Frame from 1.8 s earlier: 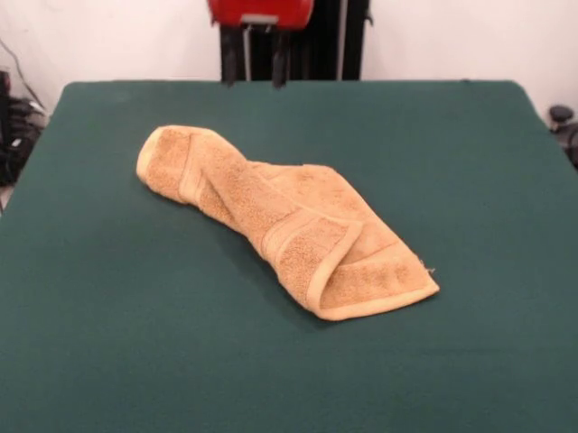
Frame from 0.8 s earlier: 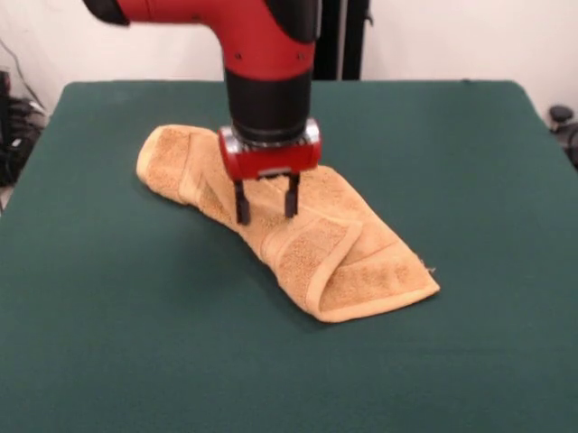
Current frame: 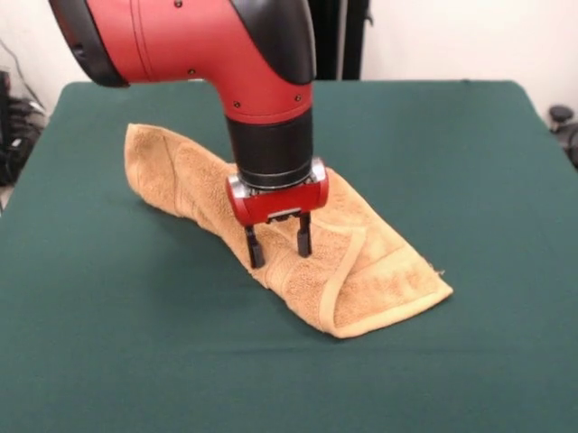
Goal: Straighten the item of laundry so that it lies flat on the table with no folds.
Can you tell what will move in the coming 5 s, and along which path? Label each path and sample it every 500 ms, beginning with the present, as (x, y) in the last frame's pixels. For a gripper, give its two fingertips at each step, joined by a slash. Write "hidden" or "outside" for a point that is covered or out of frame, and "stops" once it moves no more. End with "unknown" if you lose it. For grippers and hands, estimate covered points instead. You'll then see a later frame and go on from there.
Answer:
orange towel: (293, 231) (292, 234) (289, 245) (287, 264) (282, 272) (282, 272) (283, 271) (285, 268) stops
gripper: (304, 255)/(270, 264) (305, 257)/(271, 266) (309, 278)/(275, 286) (306, 308)/(269, 315) (279, 332)/(236, 337) (251, 334)/(206, 337) (219, 334)/(174, 337) (255, 313)/(215, 318) (284, 286)/(245, 293) (295, 264)/(256, 272) (302, 243)/(263, 251)

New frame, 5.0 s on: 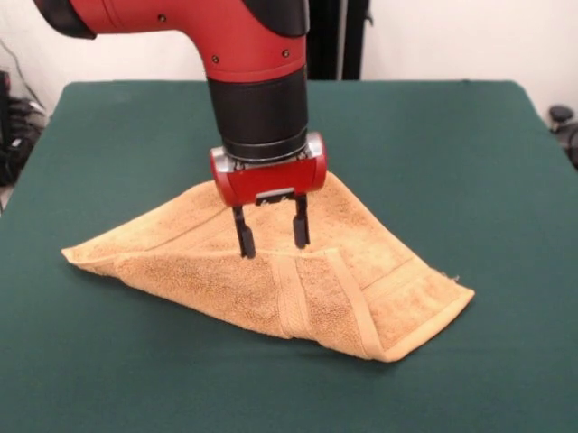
gripper: (301, 244)/(262, 252) (327, 216)/(288, 225) (354, 201)/(317, 211) (365, 206)/(330, 216) (368, 225)/(335, 236) (368, 232)/(335, 242) (367, 233)/(335, 243) (362, 241)/(331, 251) (357, 246)/(325, 256) (348, 246)/(317, 255) (347, 256)/(315, 265)

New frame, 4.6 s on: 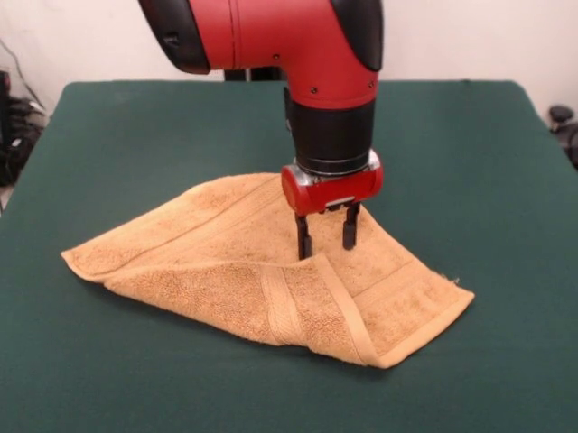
orange towel: (281, 269) (279, 272) (272, 286) (265, 299) (259, 308) (259, 308) (258, 308) (250, 311) (238, 317) (228, 323) (228, 324)
gripper: (348, 246)/(316, 255) (347, 257)/(315, 266) (345, 265)/(312, 274) (337, 288)/(302, 297) (332, 298)/(297, 305) (332, 299)/(297, 306) (330, 298)/(295, 306) (309, 294)/(273, 300) (278, 300)/(239, 304) (264, 311)/(222, 315) (261, 312)/(219, 315)

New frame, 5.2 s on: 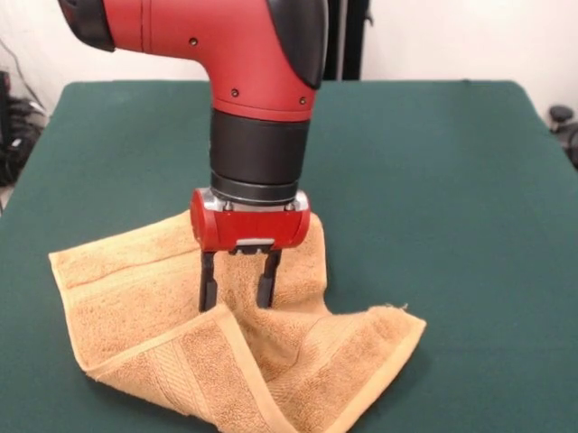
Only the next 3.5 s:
gripper: (265, 304)/(225, 308) (292, 298)/(252, 301) (299, 294)/(260, 297) (303, 292)/(263, 294) (311, 272)/(271, 275) (329, 237)/(290, 240) (339, 241)/(301, 244) (324, 274)/(285, 276)

